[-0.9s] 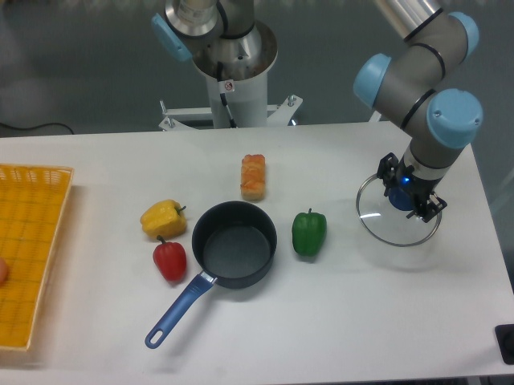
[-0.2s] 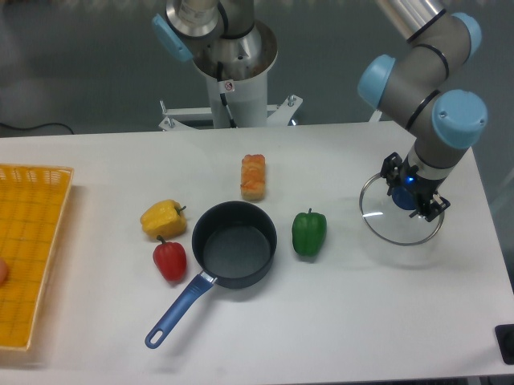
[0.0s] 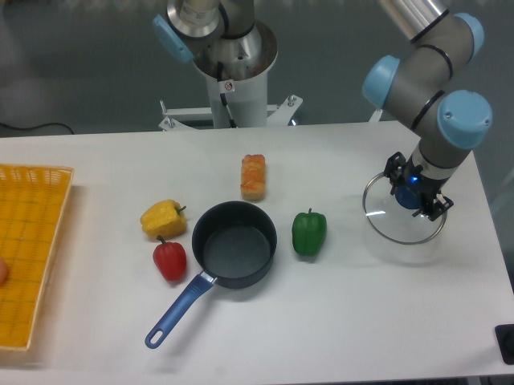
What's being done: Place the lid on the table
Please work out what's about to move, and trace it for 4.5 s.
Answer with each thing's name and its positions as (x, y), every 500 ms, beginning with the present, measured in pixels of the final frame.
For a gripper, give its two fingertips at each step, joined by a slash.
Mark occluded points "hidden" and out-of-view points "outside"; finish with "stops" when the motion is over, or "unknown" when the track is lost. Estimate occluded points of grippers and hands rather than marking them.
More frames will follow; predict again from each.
glass lid with blue knob: (404, 208) (410, 218) (411, 225) (411, 229) (410, 232) stops
gripper: (417, 212)/(395, 191) (421, 225)/(400, 205) (423, 230)/(401, 210) (422, 236)/(401, 215) (421, 237)/(400, 217) (421, 238)/(400, 217) (426, 240)/(398, 212) (424, 226)/(393, 197) (425, 211)/(392, 183) (405, 202)/(378, 169)

